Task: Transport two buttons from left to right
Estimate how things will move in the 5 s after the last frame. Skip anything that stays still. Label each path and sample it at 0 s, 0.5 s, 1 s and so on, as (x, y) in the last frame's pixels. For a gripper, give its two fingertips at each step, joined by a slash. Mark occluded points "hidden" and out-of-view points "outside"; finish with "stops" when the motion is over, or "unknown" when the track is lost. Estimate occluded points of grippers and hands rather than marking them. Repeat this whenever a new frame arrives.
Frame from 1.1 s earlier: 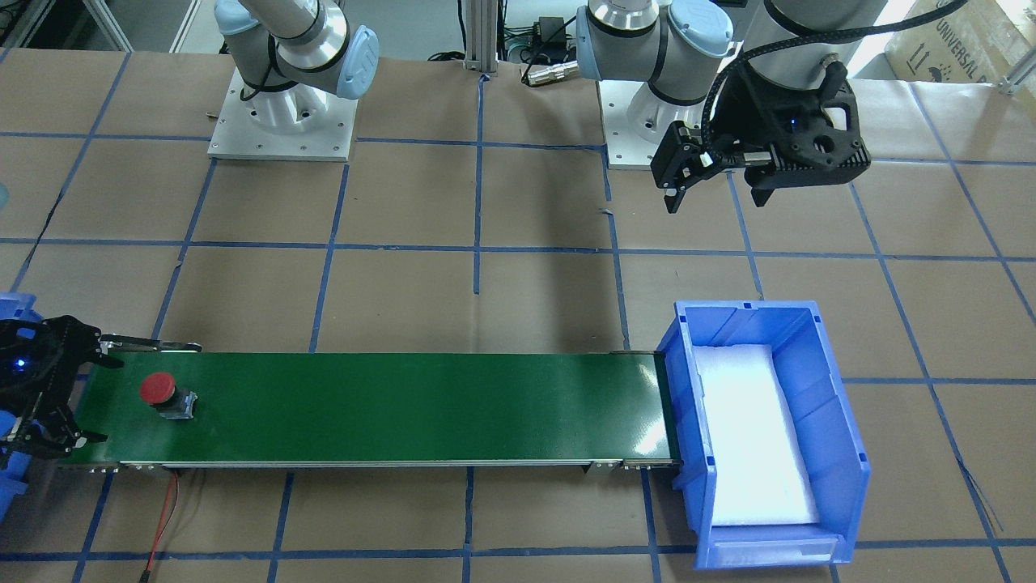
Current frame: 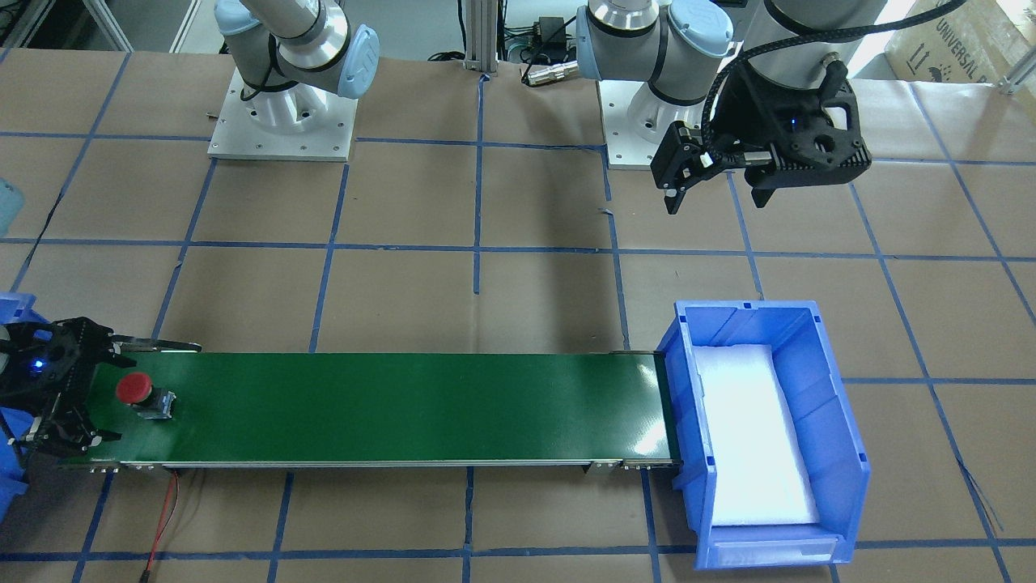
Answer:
red push button: (144, 395) (132, 395) (119, 396) (105, 397) hidden hidden hidden hidden hidden hidden hidden
robot's right gripper: (131, 368)/(116, 435) (132, 368)/(116, 435) (133, 370)/(119, 434) (126, 389)/(120, 415) (19, 383)/(7, 411) outside outside outside outside outside (135, 228)/(72, 299)

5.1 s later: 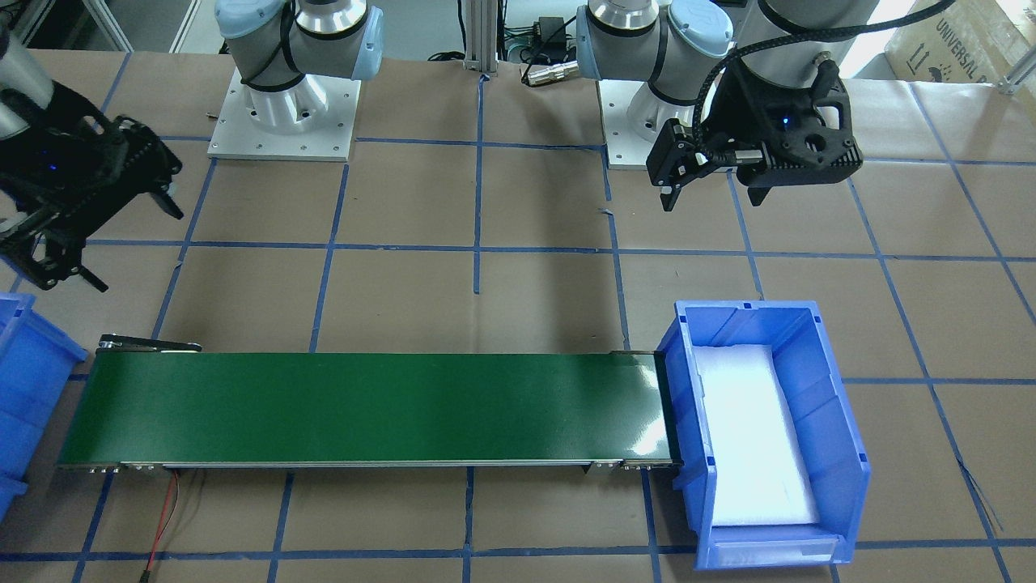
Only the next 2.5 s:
robot's right gripper: (168, 220)/(97, 286) (273, 215)/(183, 252) (287, 215)/(192, 231) (289, 214)/(195, 226) (293, 239)/(201, 251) (292, 268)/(201, 280)

